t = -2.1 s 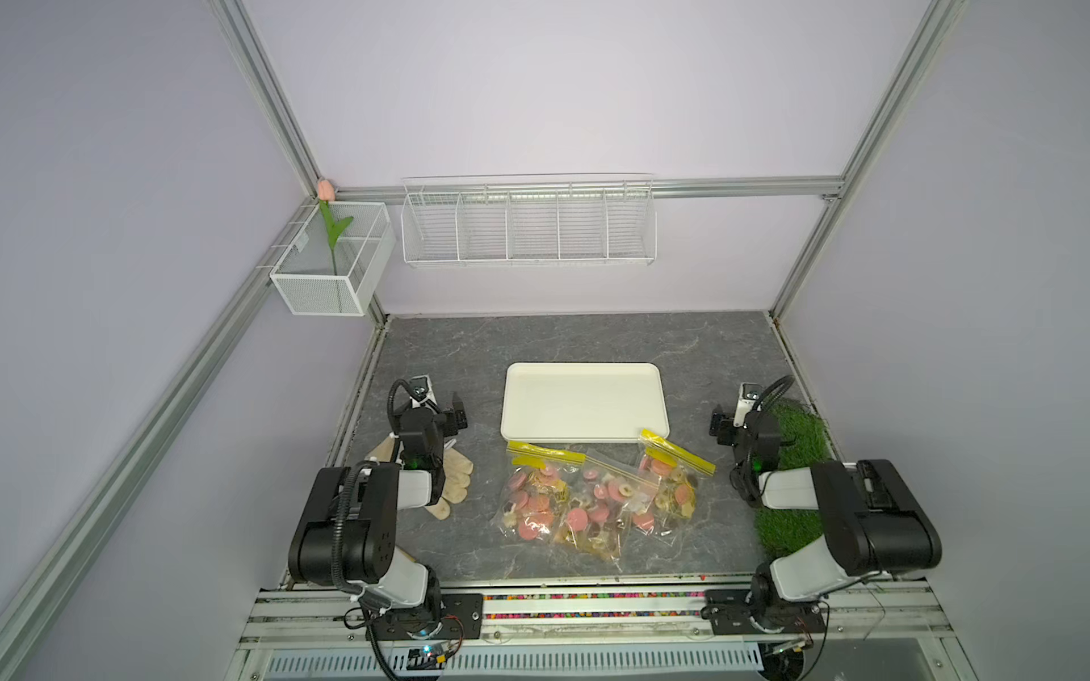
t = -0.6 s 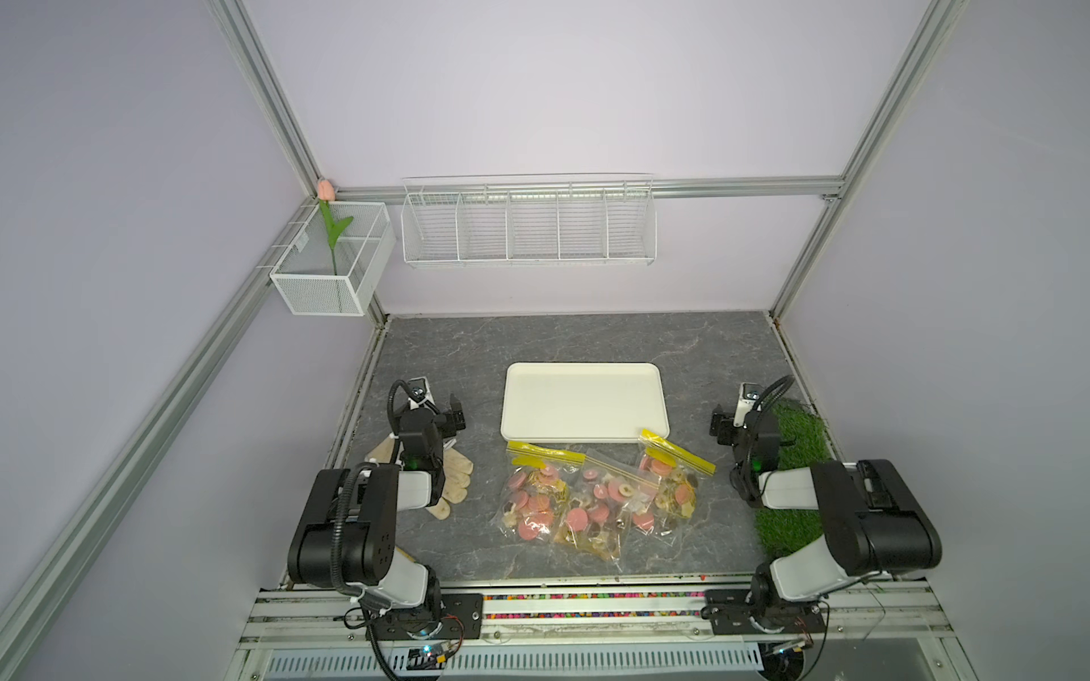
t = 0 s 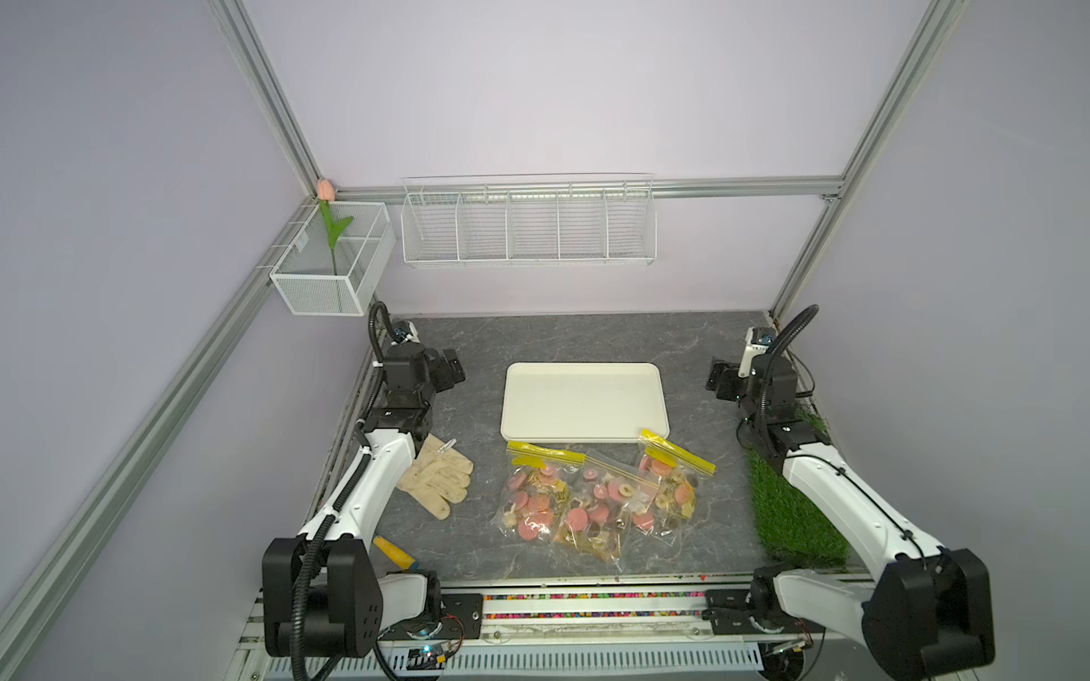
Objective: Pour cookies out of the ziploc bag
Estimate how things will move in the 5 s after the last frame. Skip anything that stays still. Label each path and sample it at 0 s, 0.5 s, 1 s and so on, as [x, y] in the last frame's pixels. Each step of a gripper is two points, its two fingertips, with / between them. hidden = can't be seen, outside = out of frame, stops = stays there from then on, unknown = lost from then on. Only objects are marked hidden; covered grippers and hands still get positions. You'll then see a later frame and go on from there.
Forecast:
robot's left gripper: [408, 366]/[452, 353] [450, 401]/[488, 387] [475, 452]/[504, 438] [500, 452]/[520, 441] [511, 445]/[527, 436] [517, 449]/[528, 443] [523, 441]/[524, 440] [533, 418]/[535, 418] [537, 431]/[538, 431] stops
robot's right gripper: [714, 360]/[755, 365] [664, 406]/[700, 409] [603, 442]/[629, 436] [586, 447]/[613, 438] [592, 444]/[620, 433] [592, 443]/[621, 433] [594, 442]/[624, 429] [586, 451]/[608, 431] [573, 457]/[586, 438] [562, 462]/[569, 449] [565, 463]/[565, 462]

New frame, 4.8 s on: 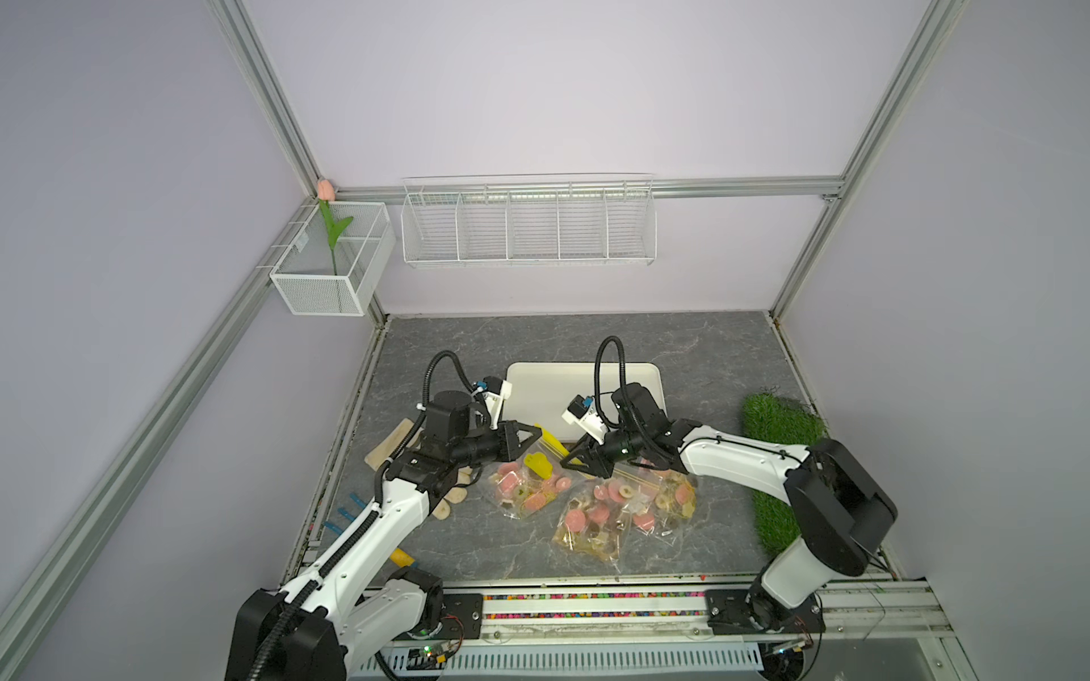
ziploc bag of cookies with yellow seal: [536, 475] [550, 468] stops
robot's left gripper: [539, 432]/[540, 432] [523, 428]/[540, 426] [506, 437]/[526, 429] [542, 442]/[556, 436] [549, 433]/[555, 430] [552, 429]/[554, 429] [552, 435]/[553, 435] stops
robot's right gripper: [561, 465]/[563, 460] [568, 456]/[568, 455] [565, 456]/[567, 455] [559, 457]/[560, 456] [557, 456]/[559, 456] [553, 453]/[557, 452] [562, 448]/[590, 440] [561, 446]/[575, 440] [556, 449]/[562, 446] stops

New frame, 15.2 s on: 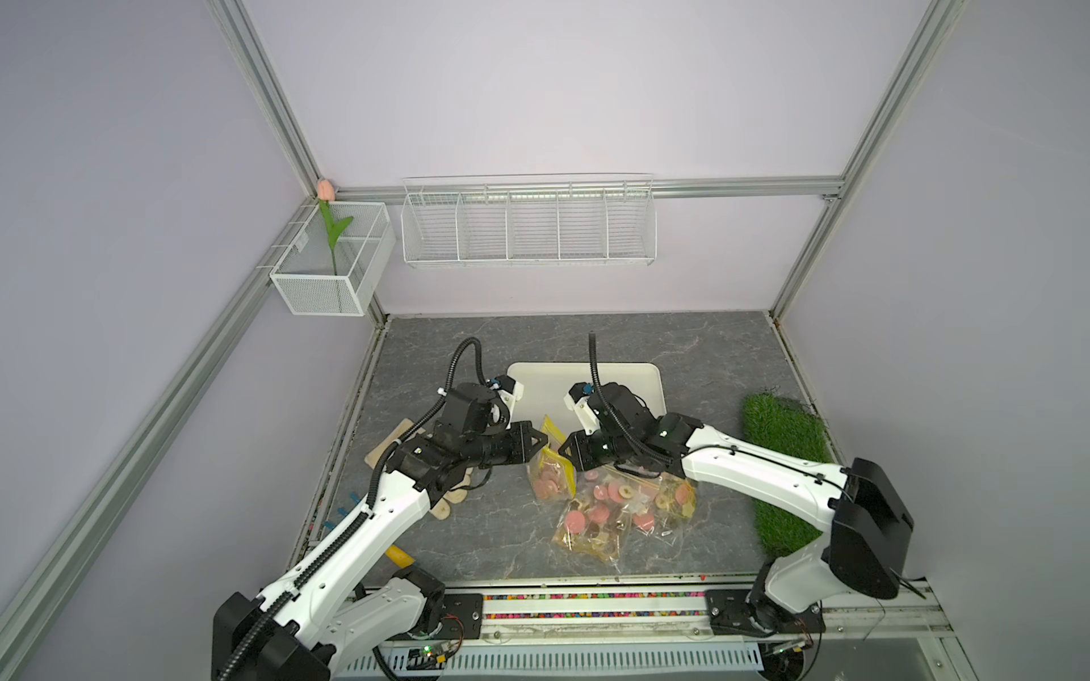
robot's left gripper: [544, 439]/[546, 438] [536, 440]/[547, 439] [546, 444]/[569, 440] [551, 453]/[564, 449] [546, 452]/[548, 452] [541, 444]/[543, 444] [548, 446]/[550, 446] [551, 442]/[553, 442] stops
robot's right gripper: [560, 453]/[565, 451] [571, 444]/[573, 443] [566, 444]/[567, 444] [559, 441]/[561, 441] [571, 437]/[574, 437] [595, 435]/[599, 435] [578, 449]/[608, 432] [566, 479]/[584, 448] [555, 487]/[568, 459] [555, 479]/[565, 457] [557, 465]/[558, 461]

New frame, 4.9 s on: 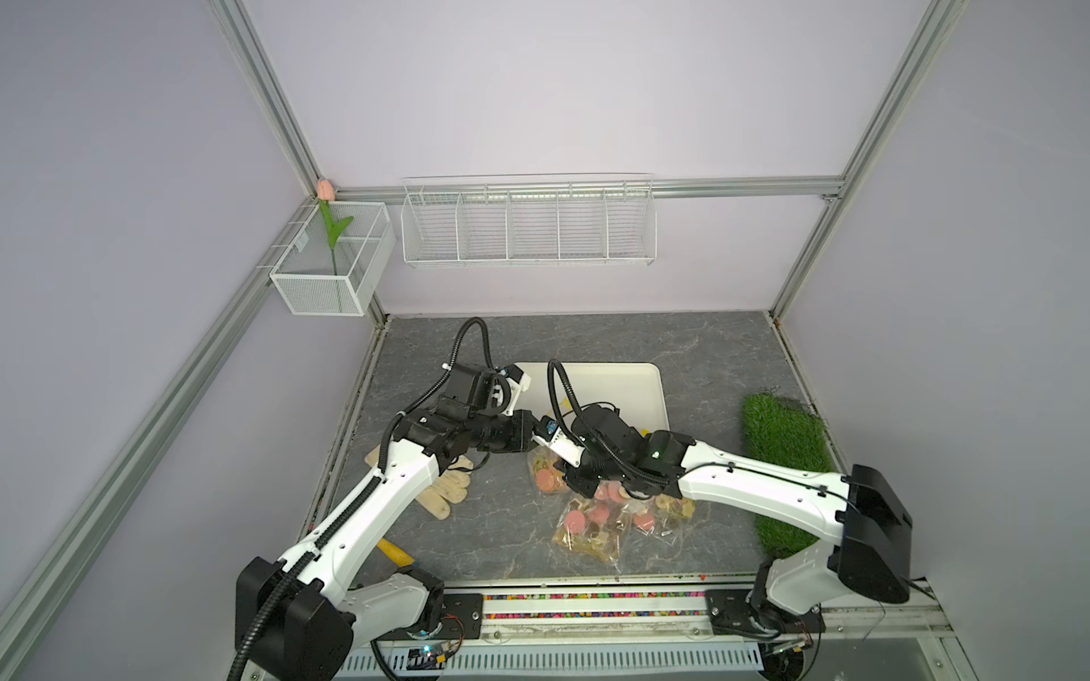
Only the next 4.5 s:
ziploc bag of cookies with yellow seal: [555, 455] [552, 458] [550, 452] [562, 449] [562, 449] [562, 449] [562, 449] [562, 443] [564, 429] [565, 417]
robot's left gripper: [546, 435]/[551, 435] [504, 432]/[531, 426] [492, 444]/[515, 434] [504, 463]/[518, 453] [517, 474]/[531, 463] [523, 468]/[531, 460] [526, 463]/[531, 457] [528, 460]/[529, 459] [528, 430]/[529, 429] [538, 396]/[539, 396]
robot's right gripper: [555, 466]/[558, 460] [545, 453]/[546, 452] [561, 422]/[563, 422] [578, 416]/[579, 416] [578, 416]/[579, 416] [579, 415]/[580, 416] [578, 415]/[579, 415] [579, 413]/[580, 413] [583, 397]/[584, 398] [594, 391]/[595, 392]

